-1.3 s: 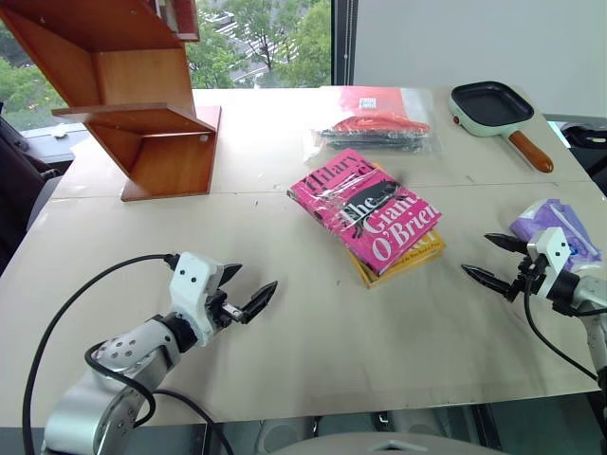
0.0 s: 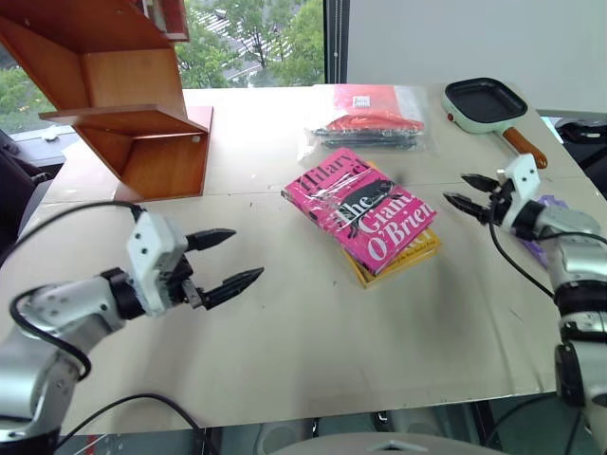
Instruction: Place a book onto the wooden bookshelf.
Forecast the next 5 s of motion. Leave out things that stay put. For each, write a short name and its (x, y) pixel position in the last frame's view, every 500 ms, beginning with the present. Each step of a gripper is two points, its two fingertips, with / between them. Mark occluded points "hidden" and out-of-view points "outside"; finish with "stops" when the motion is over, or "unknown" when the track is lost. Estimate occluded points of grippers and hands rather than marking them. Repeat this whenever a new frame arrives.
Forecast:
pink book: (358, 208) (358, 208) (354, 212) (353, 216) (361, 216) (368, 218) (370, 218) (354, 124) (300, 67) (228, 74) (157, 81)
left gripper: (236, 231)/(264, 269) (236, 227)/(258, 269) (239, 232)/(261, 270) (253, 239)/(271, 262) (305, 241)/(306, 224) (336, 232)/(335, 205) (342, 227)/(342, 211) (324, 134)/(328, 132) (277, 78)/(283, 77) (220, 85)/(223, 76) (163, 92)/(164, 76)
right gripper: (461, 175)/(443, 194) (414, 179)/(410, 184) (409, 186)/(407, 191) (424, 194)/(421, 205) (472, 216)/(460, 252) (498, 240)/(481, 285) (506, 239)/(486, 283) (501, 205)/(483, 246) (490, 170)/(476, 208) (476, 144)/(466, 181) (463, 119)/(456, 154)

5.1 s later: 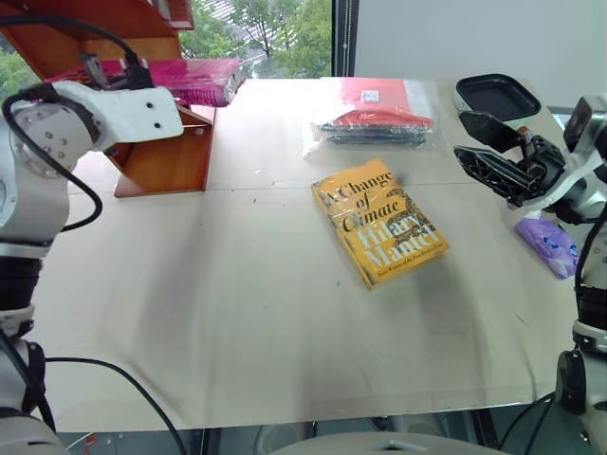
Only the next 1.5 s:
pink book: (142, 82) (122, 86) (114, 92) (113, 97)
left gripper: (152, 94)/(152, 76) (121, 98)/(114, 68) (103, 105)/(86, 63) (188, 168)/(219, 180)
right gripper: (460, 114)/(454, 149) (457, 120)/(450, 155) (453, 127)/(445, 163) (461, 195)/(440, 228)

